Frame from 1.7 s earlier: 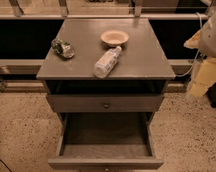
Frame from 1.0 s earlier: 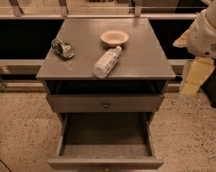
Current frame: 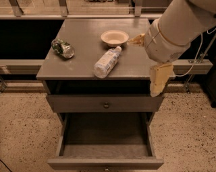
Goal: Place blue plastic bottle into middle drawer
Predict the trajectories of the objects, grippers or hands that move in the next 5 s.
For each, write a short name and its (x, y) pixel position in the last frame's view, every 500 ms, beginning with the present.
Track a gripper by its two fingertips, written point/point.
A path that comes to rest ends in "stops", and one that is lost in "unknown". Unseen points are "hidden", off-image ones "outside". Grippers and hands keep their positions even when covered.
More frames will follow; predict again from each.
clear plastic bottle with blue-white label: (107, 62) (107, 62) (107, 62) (107, 62) (107, 62) (107, 62) (107, 62) (107, 63) (109, 63) (112, 65) (117, 83)
robot gripper with yellow fingers: (127, 43)/(153, 96) (103, 51)/(140, 91) (94, 54)/(135, 89) (94, 54)/(135, 86) (93, 53)/(135, 78) (90, 52)/(132, 71) (89, 55)/(125, 70) (92, 61)/(117, 72) (97, 63)/(113, 73) (100, 62)/(116, 76) (104, 79)/(117, 95)

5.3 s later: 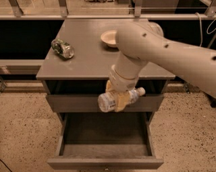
clear plastic bottle with blue-white label: (120, 99) (122, 108) (124, 116) (125, 124) (124, 131) (122, 132) (120, 136) (124, 142) (126, 145) (125, 144) (122, 145)
robot gripper with yellow fingers: (106, 94)/(116, 112) (109, 102)/(117, 119) (111, 110)/(118, 127) (113, 117)/(118, 134) (113, 124)/(116, 139) (112, 125)/(114, 140) (112, 128)/(113, 143) (115, 135)/(116, 149) (117, 138)/(118, 152) (116, 137)/(117, 151) (116, 131)/(119, 153)

